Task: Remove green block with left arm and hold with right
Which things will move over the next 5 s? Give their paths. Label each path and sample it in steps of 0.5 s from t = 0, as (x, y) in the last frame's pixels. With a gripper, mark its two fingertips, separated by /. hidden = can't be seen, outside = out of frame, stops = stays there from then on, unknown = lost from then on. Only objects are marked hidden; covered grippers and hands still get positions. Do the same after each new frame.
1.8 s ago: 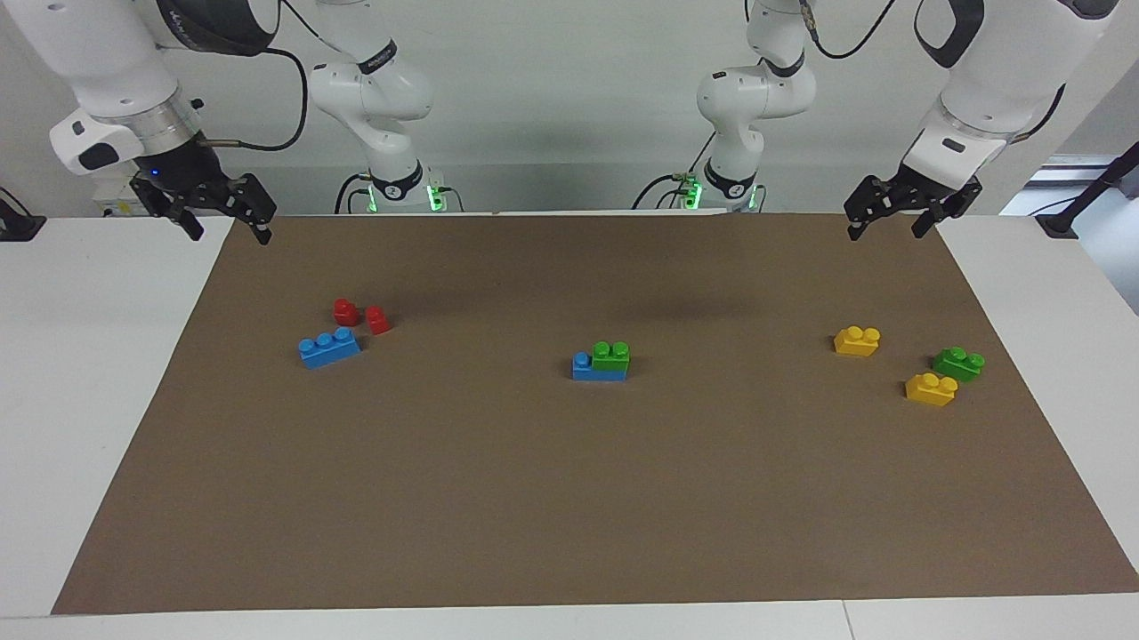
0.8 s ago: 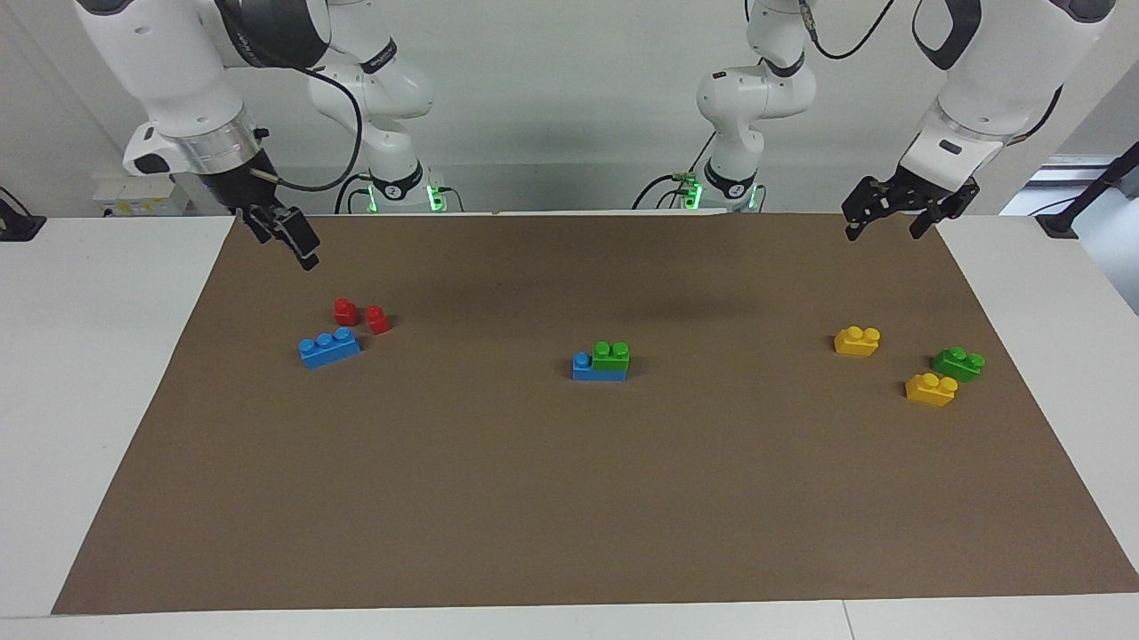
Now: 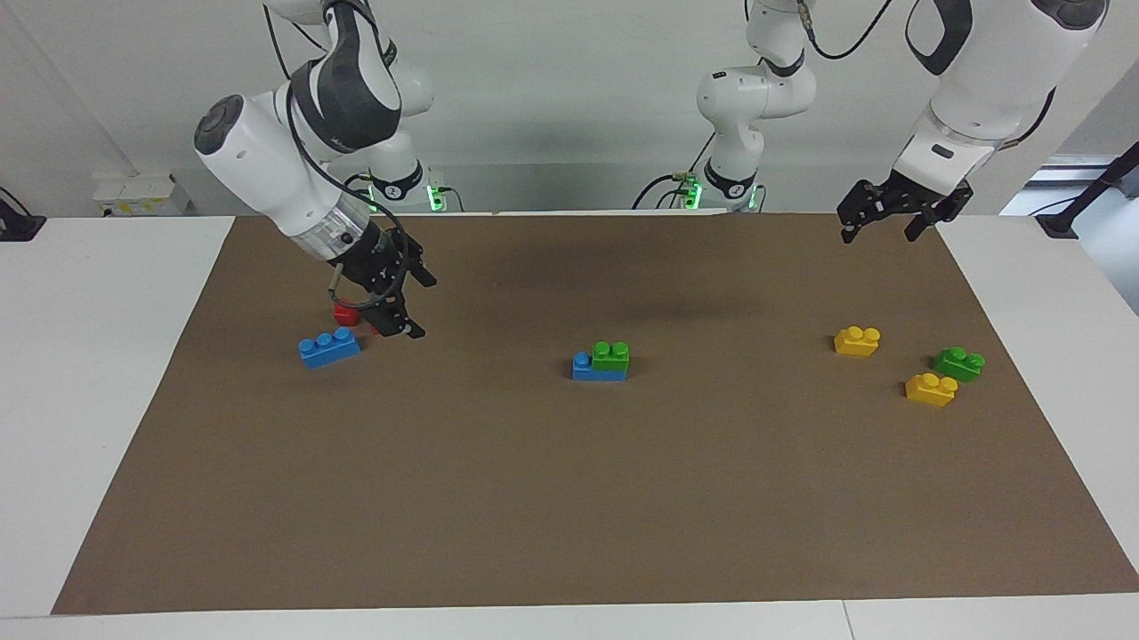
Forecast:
robot's left gripper: (850, 238)/(909, 235) (846, 241)/(902, 233) (803, 249)/(848, 230) (722, 256)/(744, 222) (693, 279)/(691, 241) (655, 326)/(648, 287) (640, 343)/(630, 303) (616, 356)/(608, 315) (615, 365)/(607, 324) (612, 367)/(606, 331) (612, 364)/(610, 349)
robot's right gripper: (433, 288)/(422, 335) (494, 309)/(486, 355) (528, 324)/(527, 366) (555, 338)/(554, 379) (566, 342)/(566, 382) (577, 345)/(577, 383) (581, 348)/(582, 384) (584, 362)/(584, 377) stops

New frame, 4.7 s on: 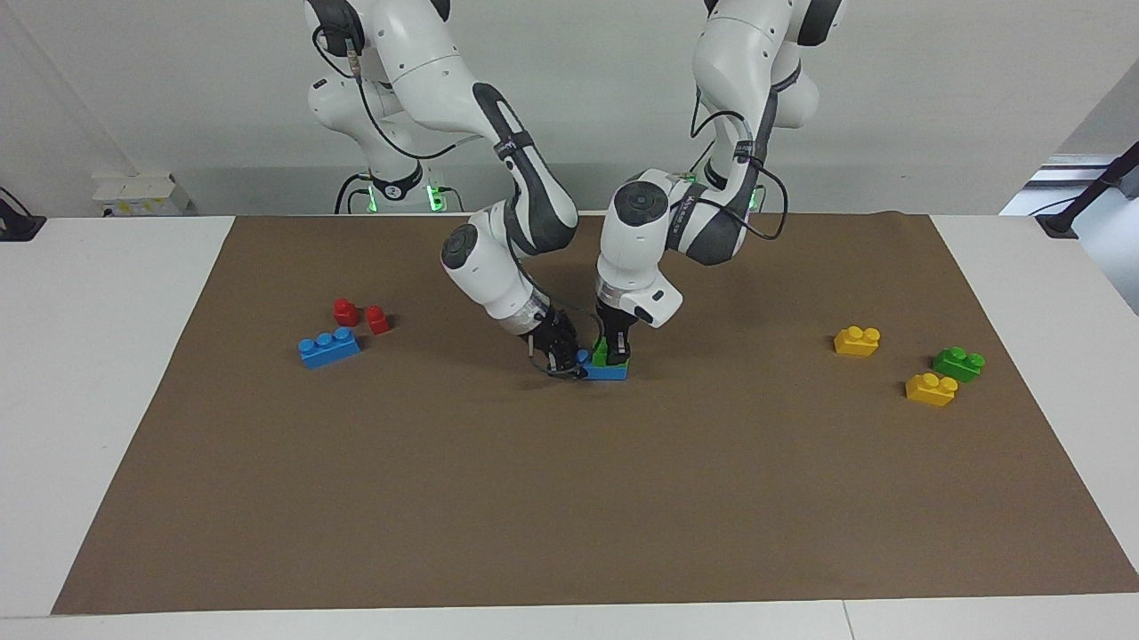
green toy brick: (610, 354) (613, 352) (650, 333) (739, 343) (815, 355) (844, 377) (861, 398) (865, 411) stops
blue toy brick: (600, 368) (600, 368) (593, 372) (479, 372) (388, 372) (383, 374) stops
robot's left gripper: (612, 366)/(608, 342) (614, 363)/(611, 349) (656, 343)/(651, 328) (743, 354)/(739, 338) (831, 363)/(828, 347) (867, 388)/(865, 372) (865, 409)/(864, 393) (871, 423)/(870, 408) (870, 434)/(873, 397) (869, 422)/(882, 386) (883, 366)/(918, 339)
robot's right gripper: (584, 362)/(584, 377) (585, 363)/(585, 377) (582, 368)/(582, 382) (491, 371)/(491, 386) (365, 370)/(363, 385) (361, 372)/(360, 387) (366, 372)/(365, 389) (360, 351)/(359, 391) (317, 288)/(334, 322) (267, 232)/(317, 243) (236, 232)/(299, 236)

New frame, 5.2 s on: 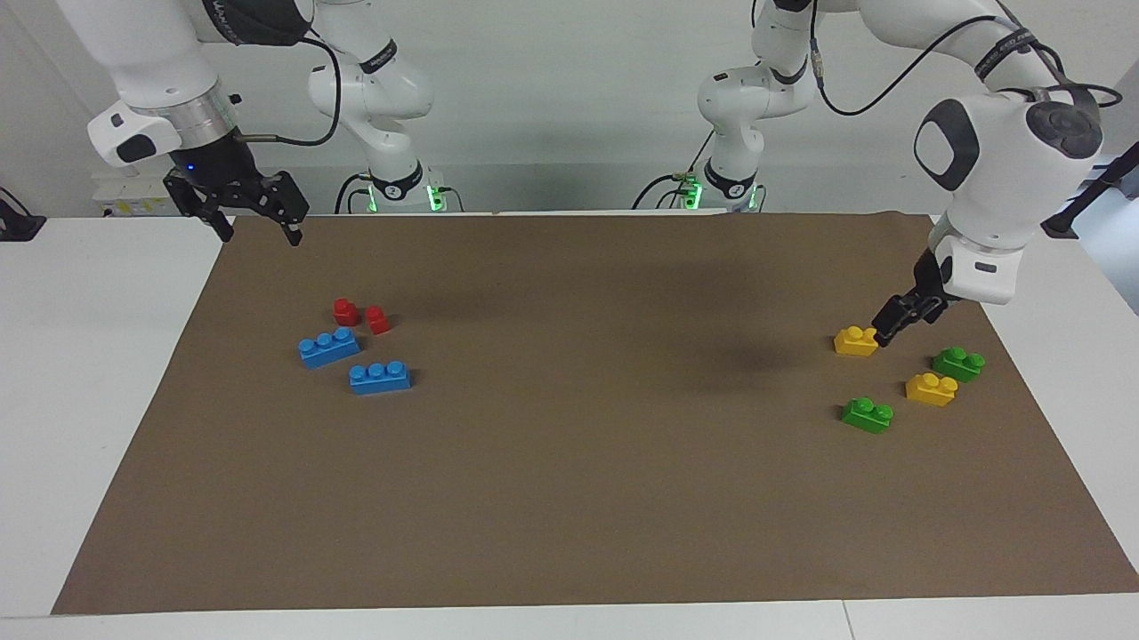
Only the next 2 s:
robot's left gripper: (884, 342)/(927, 320) (879, 260)/(937, 251) (873, 223)/(933, 219) stops

